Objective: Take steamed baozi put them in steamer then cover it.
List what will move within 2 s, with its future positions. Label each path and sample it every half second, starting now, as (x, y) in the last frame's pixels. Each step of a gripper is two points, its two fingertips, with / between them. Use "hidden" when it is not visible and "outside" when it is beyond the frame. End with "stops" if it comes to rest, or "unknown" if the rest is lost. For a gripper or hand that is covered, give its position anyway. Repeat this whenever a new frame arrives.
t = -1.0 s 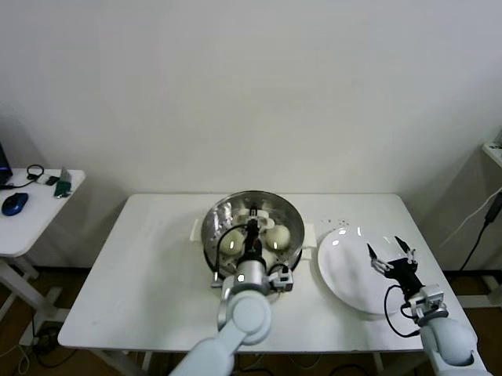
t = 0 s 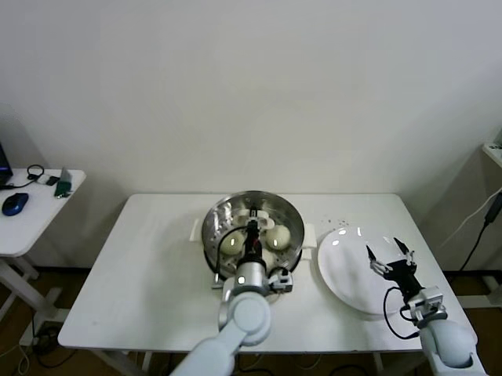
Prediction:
robot's left gripper: (252, 206)/(252, 208) (250, 202)/(250, 211) (239, 198)/(244, 220) (212, 205)/(228, 228) (143, 226)/(176, 240)

